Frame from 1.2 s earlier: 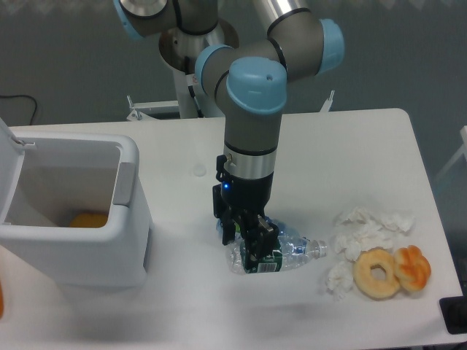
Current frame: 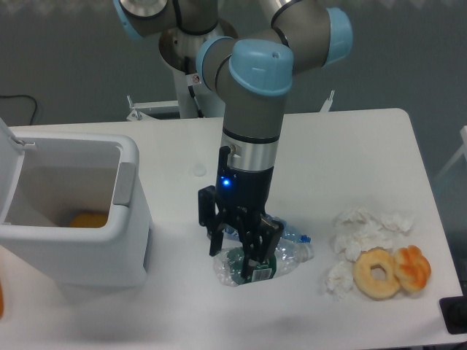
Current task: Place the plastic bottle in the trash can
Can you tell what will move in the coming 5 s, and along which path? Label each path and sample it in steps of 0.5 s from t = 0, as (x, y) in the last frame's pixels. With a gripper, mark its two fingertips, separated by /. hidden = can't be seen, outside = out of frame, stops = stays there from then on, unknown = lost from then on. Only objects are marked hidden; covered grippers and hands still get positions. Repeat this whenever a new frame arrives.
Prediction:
clear bottle with green label: (261, 263) (219, 240) (170, 209) (126, 180) (94, 170) (68, 168) (52, 177) (58, 194) (76, 213) (101, 227) hidden
gripper: (249, 274)/(219, 255) (213, 262)/(179, 243) (170, 212)/(129, 193) (117, 180)/(73, 160) (91, 176)/(45, 155) (69, 174)/(21, 152) (50, 189)/(4, 166) (51, 193)/(7, 170) (51, 196)/(5, 172) (66, 200)/(11, 167) (160, 211)/(104, 185)

